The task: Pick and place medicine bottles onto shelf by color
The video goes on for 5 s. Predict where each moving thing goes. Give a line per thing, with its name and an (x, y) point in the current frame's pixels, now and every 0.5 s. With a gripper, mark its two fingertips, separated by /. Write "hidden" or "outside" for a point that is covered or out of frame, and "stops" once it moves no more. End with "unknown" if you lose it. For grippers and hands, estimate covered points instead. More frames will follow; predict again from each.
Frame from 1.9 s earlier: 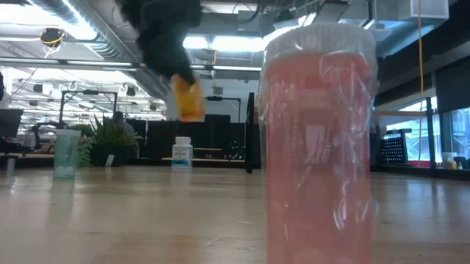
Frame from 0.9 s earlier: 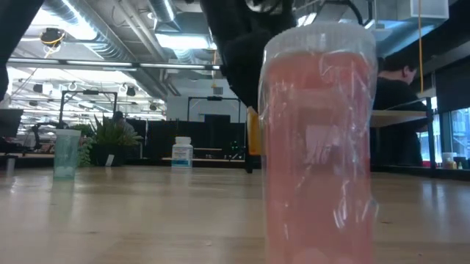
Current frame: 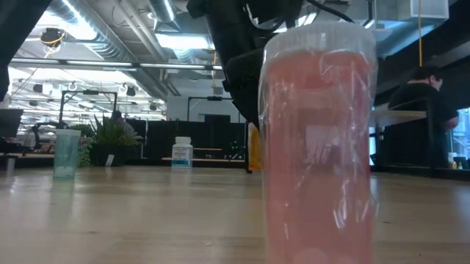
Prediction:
orange pill bottle: (260, 146) (260, 146) (260, 146) (260, 149) (260, 154) (260, 158) stops
robot's left gripper: (264, 135)/(267, 136) (264, 135)/(268, 136) (264, 135)/(268, 136) (263, 135)/(268, 136) (263, 131)/(270, 132) (249, 100)/(253, 100) (226, 62)/(229, 58) (196, 47)/(197, 41) (167, 10)/outside outside outside
robot's right gripper: outside outside outside outside outside outside outside outside outside (296, 19)/(281, 27) (278, 81)/(264, 87)

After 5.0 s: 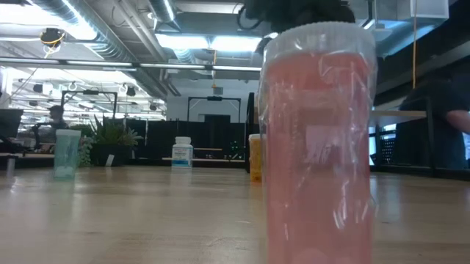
robot's right gripper: (278, 81)/(264, 87) (276, 102)/(266, 106) (274, 103)/(265, 107) (270, 101)/(261, 106) (260, 97)/(255, 103) (261, 106)/(256, 114) (258, 102)/(249, 111) (249, 101)/(244, 110) (263, 108)/(259, 118) (265, 124)/(259, 130) (263, 143)/(257, 144)

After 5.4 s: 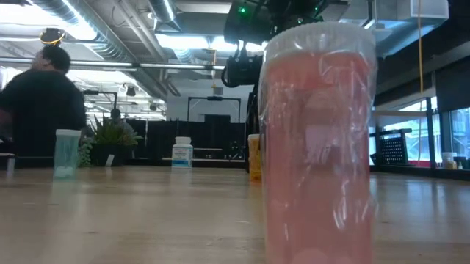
orange pill bottle: (259, 158) (258, 158) (261, 147) (265, 111) hidden hidden hidden hidden hidden hidden hidden
robot's left gripper: outside outside outside outside outside outside outside (173, 1)/outside (171, 2)/outside outside outside
robot's right gripper: (263, 144)/(258, 145) (258, 143)/(256, 144) (262, 132)/(259, 134) (266, 62)/(264, 69) (275, 37)/(274, 44) (272, 35)/(275, 42) (269, 48)/(272, 55) (265, 68)/(268, 72) (262, 75)/(266, 79) (263, 83)/(267, 85) (261, 82)/(266, 85)

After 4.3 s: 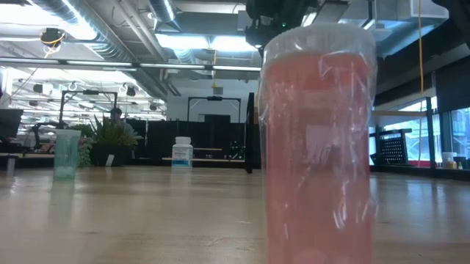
robot's left gripper: outside outside outside outside outside (138, 1)/outside (95, 7)/outside (70, 36)/(84, 25) (66, 88)/(82, 83) (65, 126)/(80, 129) (68, 137)/(85, 139)
robot's right gripper: (261, 82)/(266, 85) (263, 83)/(267, 85) (261, 82)/(266, 85) (262, 75)/(267, 78) (265, 52)/(268, 57) (288, 13)/(285, 24) outside outside outside stops

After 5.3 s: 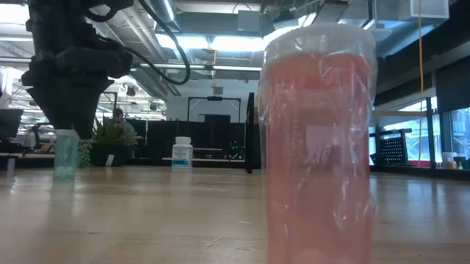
green pill bottle: (66, 154) (66, 154) (66, 154) (66, 154) (98, 135) (151, 103) (211, 86) (258, 109) (267, 144) (265, 154) (262, 159)
robot's left gripper: (69, 137)/(88, 139) (71, 137)/(88, 139) (66, 146)/(79, 149) (68, 147)/(77, 149) (72, 146)/(77, 147) (141, 95)/(145, 91) (212, 75)/(216, 71) (263, 104)/(265, 101) (272, 136)/(274, 135) (264, 147)/(265, 146) (261, 150)/(262, 150)

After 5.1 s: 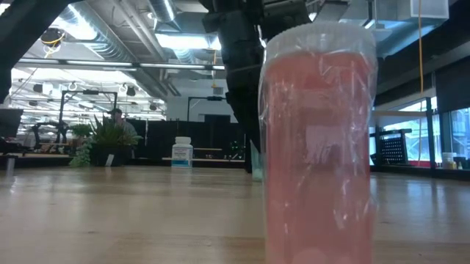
robot's left gripper: (261, 150)/(262, 150) (260, 150)/(262, 150) (260, 150)/(262, 150) (259, 150)/(263, 150) (258, 151)/(262, 150) (257, 129)/(262, 127) (248, 80)/(251, 75) (192, 43)/(193, 35) (136, 42)/(136, 31) (133, 38)/(131, 25) (130, 29)/(126, 15)
robot's right gripper: outside outside outside outside outside outside outside outside outside outside (285, 57)/(271, 65)

